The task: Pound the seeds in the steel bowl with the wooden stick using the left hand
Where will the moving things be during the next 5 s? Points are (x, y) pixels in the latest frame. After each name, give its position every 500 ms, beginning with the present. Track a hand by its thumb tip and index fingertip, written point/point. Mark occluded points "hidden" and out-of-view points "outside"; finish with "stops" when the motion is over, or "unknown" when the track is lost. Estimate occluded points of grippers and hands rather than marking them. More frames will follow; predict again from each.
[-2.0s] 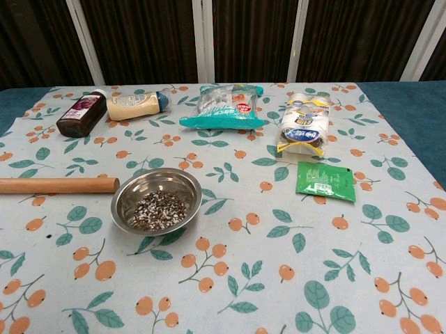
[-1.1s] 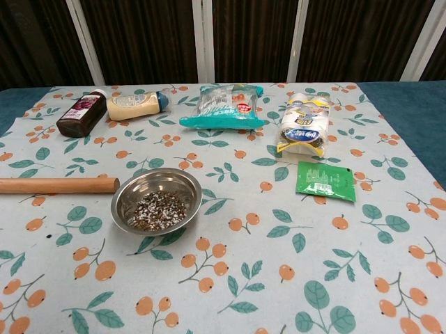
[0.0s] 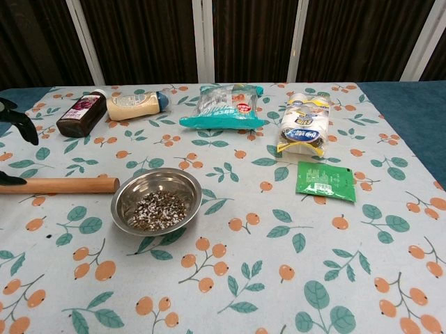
wooden stick: (56, 185) (56, 185) (56, 185) (56, 185) (56, 186) (53, 200) (50, 166) (49, 132) (104, 89) (143, 77) (166, 86)
left robot hand: (26, 182)/(36, 144) (67, 188)/(72, 157) (86, 195)/(89, 167) (100, 196)/(100, 175) (108, 194)/(106, 178) (114, 185)/(104, 169) (109, 151)/(98, 132) (107, 106)/(93, 84) (151, 33)/(132, 24) (181, 4)/(160, 0) (191, 17)/(173, 6)

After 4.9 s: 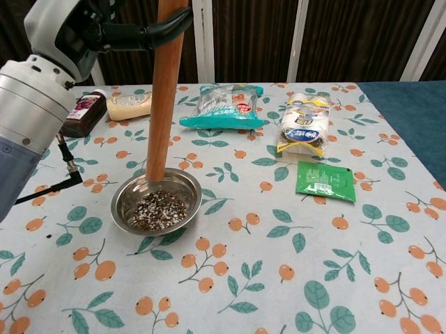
wooden stick: (164, 82) (174, 103) (172, 126) (167, 129) (161, 140) (166, 132) (169, 126) (161, 140) (155, 143) (155, 113) (119, 69)
left robot hand: (190, 11)/(172, 1) (196, 42)/(178, 24) (195, 74)/(178, 53) (185, 77)/(167, 56) (176, 90)/(160, 68) (184, 79)/(166, 57) (188, 72)/(171, 50) (177, 87)/(160, 66) (171, 92)/(155, 70) (170, 56)/(152, 36) (141, 8)/(124, 0)

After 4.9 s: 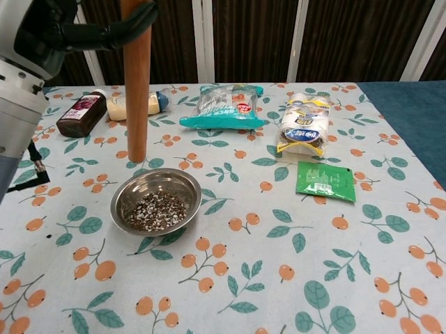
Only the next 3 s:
wooden stick: (137, 71) (44, 59) (15, 113) (22, 166) (28, 198) (37, 195) (47, 192)
left robot hand: (155, 5)/(137, 0) (88, 20)/(72, 0) (53, 111)/(32, 91) (59, 168)/(40, 149) (61, 204)/(54, 184) (54, 202)/(68, 173) (45, 196)/(70, 154)

